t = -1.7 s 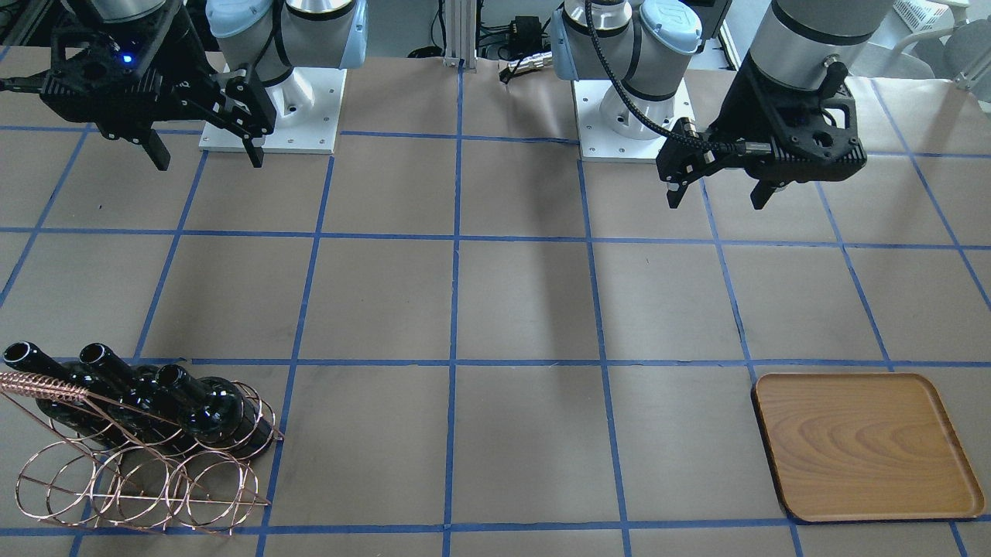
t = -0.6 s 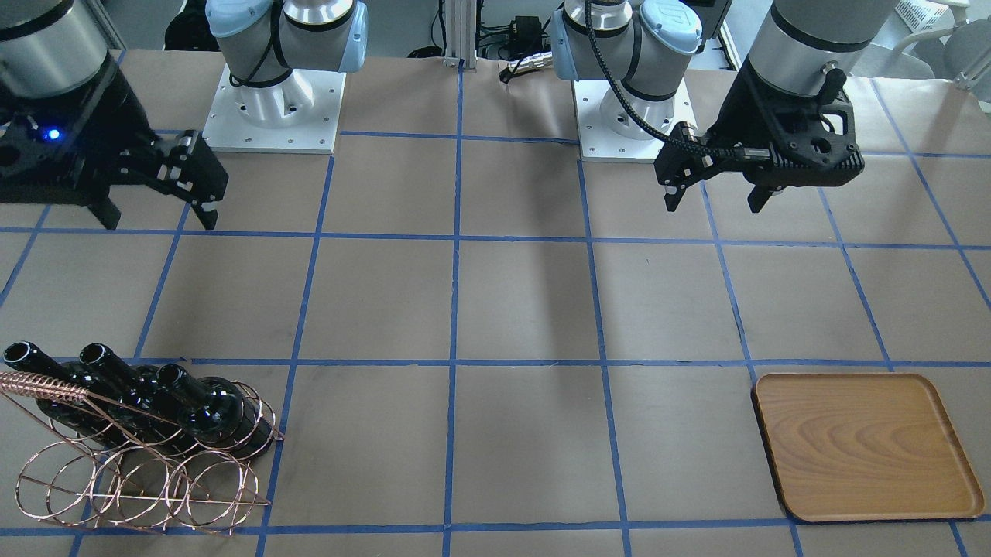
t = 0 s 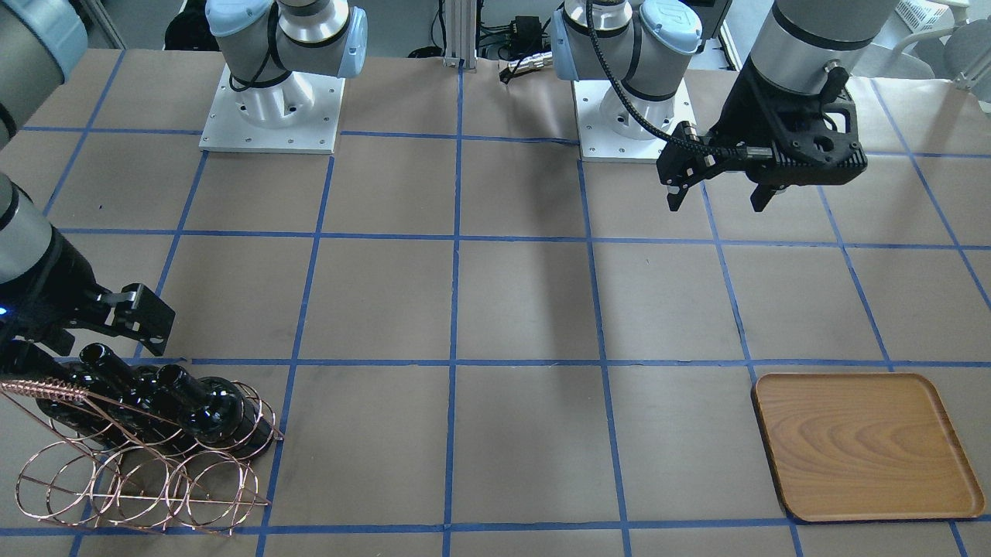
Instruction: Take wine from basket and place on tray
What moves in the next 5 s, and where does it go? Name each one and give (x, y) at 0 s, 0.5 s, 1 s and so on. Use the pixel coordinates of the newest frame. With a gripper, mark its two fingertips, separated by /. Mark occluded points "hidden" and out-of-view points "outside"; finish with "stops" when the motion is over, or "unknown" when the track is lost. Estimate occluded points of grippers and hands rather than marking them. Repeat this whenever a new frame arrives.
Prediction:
dark wine bottle: (150, 398) (150, 398) (150, 398) (149, 397) (144, 391) (138, 386) (189, 332) (243, 275) (334, 270) (405, 284) (445, 293)
robot's left gripper: (752, 206)/(675, 207) (751, 206)/(675, 207) (752, 206)/(676, 206) (752, 206)/(676, 206) (754, 206)/(678, 206) (756, 206)/(679, 206) (758, 206)/(682, 206) (761, 206)/(684, 207) (794, 208)/(718, 210) (844, 205)/(772, 213) (867, 207)/(797, 218)
robot's right gripper: (162, 352)/(74, 352) (148, 381)/(66, 385) (146, 387)/(92, 389) (141, 383)/(96, 385) (137, 380)/(102, 381) (115, 361)/(84, 362) (92, 269)/(57, 270) (207, 220)/(178, 219) (345, 223)/(320, 220) (433, 253)/(409, 249) (494, 256)/(471, 252)

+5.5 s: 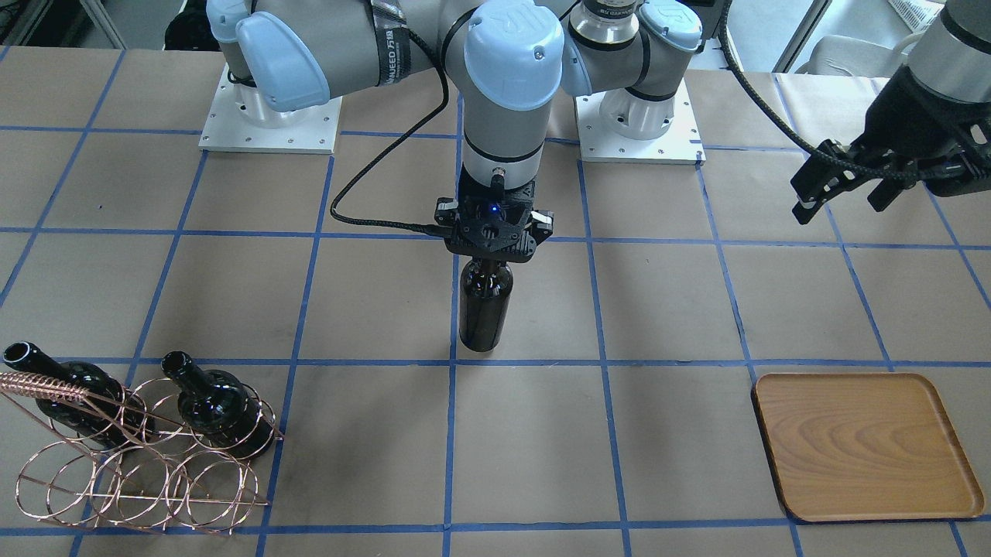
robot's left gripper: (871, 206)/(802, 219) (873, 205)/(803, 219) (871, 206)/(802, 219) (869, 207)/(800, 220) (868, 206)/(798, 219) (865, 206)/(796, 219) (853, 216)/(784, 226) (789, 229)/(711, 231) (695, 227)/(618, 223) (607, 228)/(535, 221) (552, 243)/(483, 235)
robot's right gripper: (502, 262)/(479, 259) (503, 261)/(480, 259) (513, 251)/(491, 249) (514, 251)/(492, 249) (513, 252)/(491, 250) (521, 251)/(469, 247) (483, 222)/(412, 219) (370, 205)/(290, 206) (319, 197)/(236, 201) (317, 197)/(230, 207) (312, 175)/(223, 186)

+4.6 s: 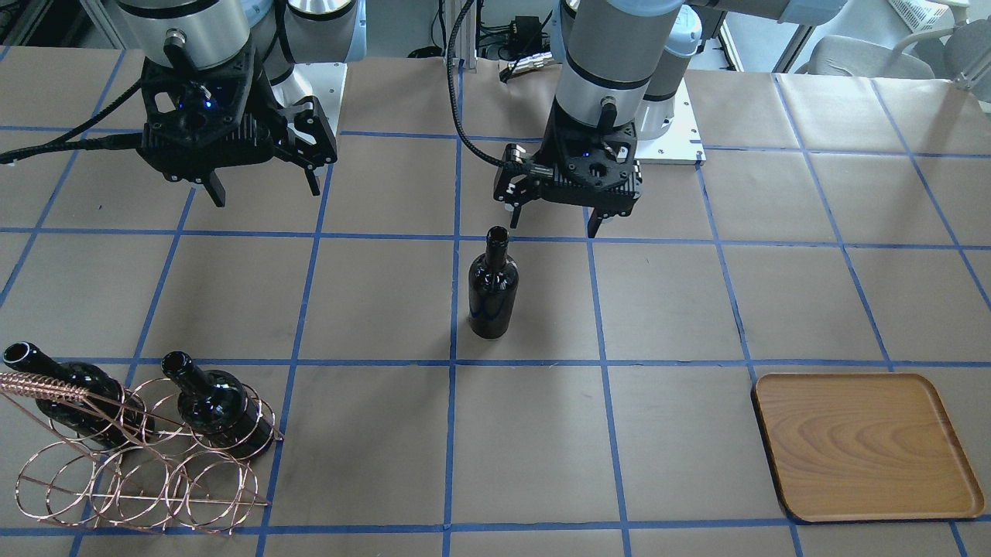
dark wine bottle: (492, 289) (492, 289) (492, 289) (492, 289) (493, 289) (508, 295) (573, 312) (693, 344) (816, 378) (871, 396) (904, 410)
robot's left gripper: (589, 233)/(518, 225) (541, 249)/(473, 240) (531, 261)/(467, 253) (525, 265)/(474, 259) (515, 264)/(488, 261) (514, 265)/(491, 263) (582, 279)/(557, 275) (740, 319)/(713, 314) (882, 348)/(855, 345) (962, 372)/(936, 371) (980, 389)/(955, 388)
robot's right gripper: (316, 194)/(229, 204) (312, 172)/(223, 183) stops

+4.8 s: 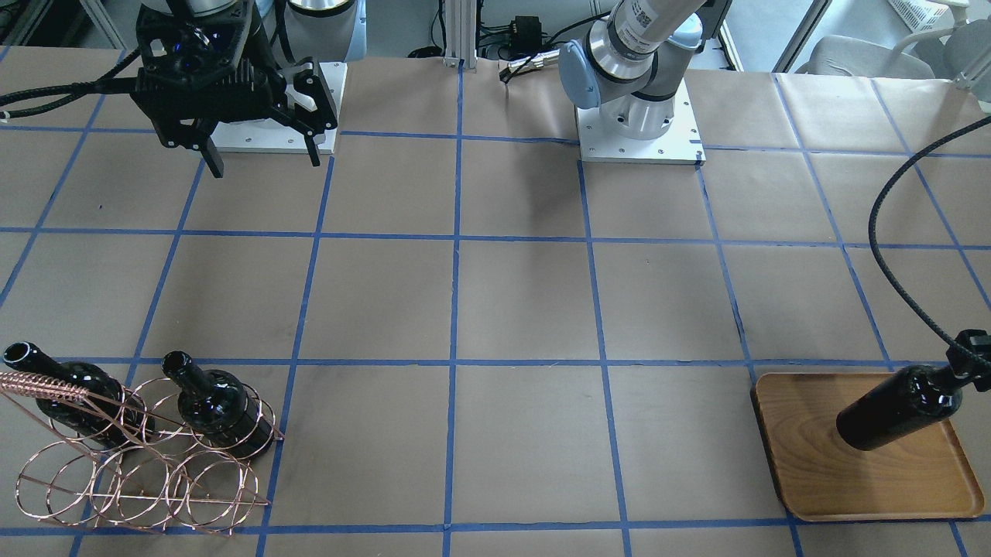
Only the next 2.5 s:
robot's left gripper: (976, 381)/(951, 380) (983, 393)/(959, 392) (987, 401)/(963, 400) (988, 401)/(961, 400) outside/(949, 339) (916, 261)/(839, 261)

